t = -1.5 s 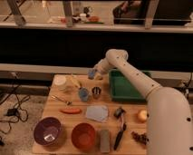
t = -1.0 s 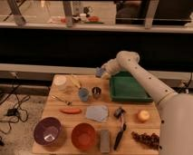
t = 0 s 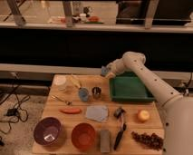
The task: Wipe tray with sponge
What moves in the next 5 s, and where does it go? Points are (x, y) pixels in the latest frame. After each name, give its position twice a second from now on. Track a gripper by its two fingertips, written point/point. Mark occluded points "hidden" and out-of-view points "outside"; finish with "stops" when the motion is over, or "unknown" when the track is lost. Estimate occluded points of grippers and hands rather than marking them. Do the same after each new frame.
blue sponge: (107, 72) (111, 72) (115, 72) (119, 72) (121, 74) (120, 74) (121, 76) (125, 79) (125, 82) (125, 85) (125, 87)
robot's right gripper: (106, 72)/(106, 71) (110, 71)/(110, 70) (113, 72)/(114, 71) (119, 71)/(119, 70) (120, 73)/(120, 72) (120, 73)/(120, 73) (122, 76)/(122, 75) (125, 78)/(125, 77) (125, 81)/(125, 81) (124, 84)/(124, 83) (124, 86)/(124, 85)

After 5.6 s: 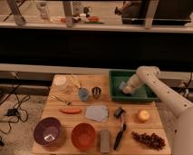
blue sponge: (126, 88) (131, 88) (134, 87) (138, 85) (139, 84) (138, 82) (137, 81) (134, 82) (128, 83) (124, 83) (124, 85)
robot's right gripper: (125, 87)/(126, 86) (130, 86)/(130, 86) (134, 85)/(134, 84) (138, 83)/(139, 82) (138, 84)/(139, 83) (136, 83)/(137, 82) (137, 80)/(138, 79) (132, 81)/(133, 80) (127, 82)/(127, 81) (122, 82)/(123, 81) (123, 83)/(123, 83)

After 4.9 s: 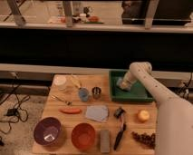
blue sponge: (123, 84) (125, 87) (125, 89) (130, 89) (137, 88) (140, 87) (143, 87) (141, 86) (140, 85) (138, 83) (136, 83)
robot's right gripper: (122, 83)/(123, 82) (124, 85)/(124, 85) (124, 89)/(124, 88) (129, 88)/(130, 87) (136, 86)/(137, 85) (140, 85)/(140, 84) (142, 86)/(142, 85) (143, 87)/(143, 86) (141, 86)/(142, 86) (137, 82)/(138, 82) (139, 80)/(139, 79)

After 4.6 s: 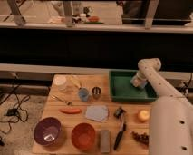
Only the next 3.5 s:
blue sponge: (138, 83) (136, 83) (134, 84) (124, 81) (123, 81) (126, 84) (127, 88) (127, 90)
robot's right gripper: (137, 81)/(138, 81) (139, 80)/(139, 79) (132, 82)/(133, 82) (123, 80)/(123, 79) (122, 80)/(122, 79) (124, 83)/(125, 82) (126, 87)/(126, 86) (126, 89)/(126, 88)

